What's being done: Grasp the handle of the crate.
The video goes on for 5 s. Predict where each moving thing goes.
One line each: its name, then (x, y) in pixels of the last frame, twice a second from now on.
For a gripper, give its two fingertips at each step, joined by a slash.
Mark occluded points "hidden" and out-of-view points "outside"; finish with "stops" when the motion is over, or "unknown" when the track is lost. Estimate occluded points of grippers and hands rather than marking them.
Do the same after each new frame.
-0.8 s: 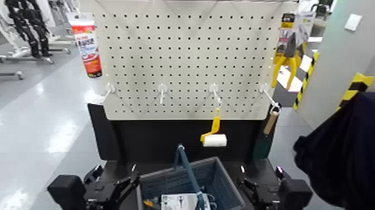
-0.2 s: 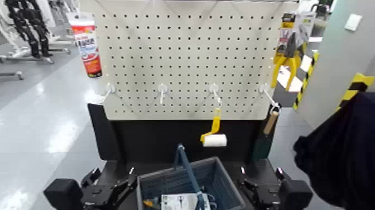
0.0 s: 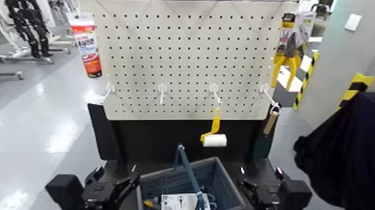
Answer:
blue-grey crate with handle: (189, 187) (189, 187) (189, 187) (189, 187) (189, 187) (189, 186) (189, 186) (191, 186) (195, 188) (198, 190) (199, 191)
left gripper: (101, 168)/(135, 168) (124, 164)/(150, 159) (154, 165)/(166, 159) (166, 166)/(177, 159) (178, 166)/(189, 159) (187, 167)/(197, 161) (191, 169)/(199, 165) (194, 171)/(202, 169) (199, 174)/(206, 172) (203, 176)/(209, 174) (204, 177)/(211, 175)

